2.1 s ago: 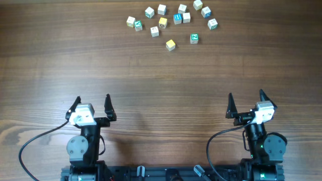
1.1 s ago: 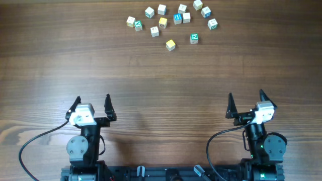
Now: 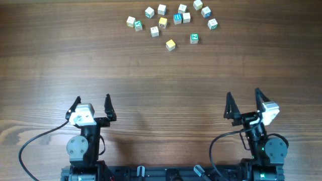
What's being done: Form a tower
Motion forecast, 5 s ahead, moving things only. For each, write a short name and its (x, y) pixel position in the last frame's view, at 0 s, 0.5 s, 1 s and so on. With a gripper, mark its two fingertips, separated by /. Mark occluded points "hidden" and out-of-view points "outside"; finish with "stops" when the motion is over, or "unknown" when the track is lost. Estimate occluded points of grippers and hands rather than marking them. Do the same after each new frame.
red M letter block: (187, 18) (187, 18) (187, 18) (187, 18) hidden (184, 19) hidden (181, 19) (191, 5) (251, 69) hidden
robot's right gripper: (229, 93)/(255, 89) (233, 91)/(239, 95) (240, 69)/(260, 74) (217, 4)/(242, 7) (176, 14)/(195, 13) (184, 16)/(199, 17) (177, 14)/(193, 10) (177, 23)/(185, 19) (191, 5)/(197, 2) (244, 74)/(253, 74) (218, 95)/(224, 97)

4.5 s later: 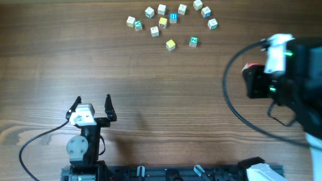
red M letter block: (251, 69) hidden hidden hidden hidden hidden hidden hidden (235, 92) hidden hidden
robot's right gripper: (244, 74)/(253, 74) (218, 95)/(224, 97) (234, 89)/(246, 92) (231, 91)/(247, 91) (234, 90)/(244, 92) (235, 88)/(243, 88) (232, 86)/(239, 86) (235, 11)/(261, 12) outside (154, 15)/(171, 22) (163, 20)/(172, 22)

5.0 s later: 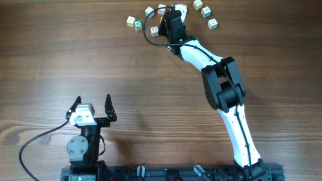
white and yellow picture block: (163, 23) hidden (170, 24) hidden hidden hidden hidden (217, 95) stops
robot's left gripper: (81, 97)/(108, 95) (81, 97)/(108, 95) (81, 97)/(108, 95) (81, 97)/(108, 95) (81, 97)/(108, 95) (81, 97)/(108, 95) (81, 97)/(108, 95) (81, 97)/(108, 95) (78, 92)/(107, 91) (103, 44)/(128, 47) (159, 34)/(180, 38)
robot's right gripper: (163, 20)/(172, 22) (164, 23)/(182, 23) (165, 25)/(178, 24) (180, 19)/(185, 18) (253, 66)/(262, 67) (238, 79)/(244, 82) (231, 86)/(237, 88) (227, 77)/(250, 85) (253, 75)/(277, 86) (260, 74)/(281, 89) (262, 75)/(282, 92)

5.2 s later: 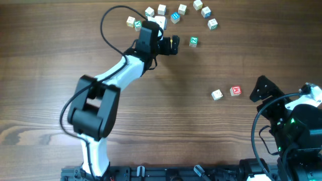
yellow-topped block: (171, 45) (170, 44) (166, 47) (202, 58) (222, 70) (235, 81) (242, 89) (240, 90) stops
robot's left gripper: (158, 37)/(179, 40) (161, 43)/(176, 48) (165, 48)/(168, 49) (198, 52)/(204, 55) (227, 76)/(232, 81) (232, 78)/(236, 83) (239, 87)/(242, 92) (237, 84)/(240, 90) (237, 85)/(241, 94) (217, 71)/(230, 91) (204, 78)/(217, 96)
robot's right gripper: (261, 78)/(281, 95) (260, 79)/(280, 96) (261, 79)/(280, 96) (274, 90)/(296, 110) (294, 108)/(320, 130) (298, 107)/outside (297, 109)/(321, 132) (297, 109)/(321, 132) (299, 106)/outside (298, 107)/outside (288, 107)/(311, 132)

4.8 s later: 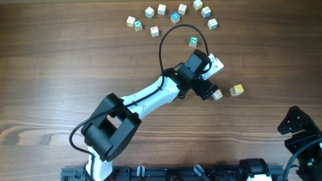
white and yellow picture block: (217, 95) (217, 95) (217, 94) (218, 94) (218, 91) hidden (217, 108) (217, 108) (217, 108) (217, 108) (222, 101)
robot's left gripper: (202, 70)/(216, 88) (210, 93)/(217, 105) (213, 89)/(220, 102) (215, 94)/(217, 98) (215, 91)/(218, 96) (216, 104)/(220, 112) (188, 61)/(206, 81) (129, 48)/(156, 57) (105, 50)/(135, 53) (81, 57)/(110, 48) (81, 57)/(110, 49)
robot's right gripper: (293, 107)/(316, 132) (288, 107)/(310, 132) (288, 107)/(310, 132) (288, 107)/(310, 132) (287, 108)/(310, 133) (287, 108)/(310, 133) (273, 104)/(300, 121) (218, 95)/(237, 97) (205, 101)/(230, 101) (208, 109)/(221, 108) (212, 103)/(218, 103)

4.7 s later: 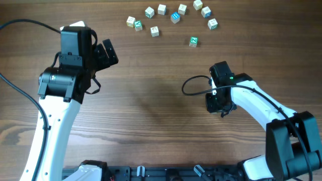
white and yellow picture block: (217, 109) (227, 95) hidden hidden hidden hidden hidden hidden hidden (240, 88) (240, 88)
robot's right gripper: (211, 109)/(218, 109) (217, 91)/(223, 91) (240, 84)/(247, 83) (240, 85)/(245, 83) (239, 86)/(245, 83) (233, 90)/(249, 84) (228, 89)/(252, 86) (229, 94)/(247, 91) (229, 92)/(246, 89) (226, 90)/(248, 85) (226, 82)/(249, 79)

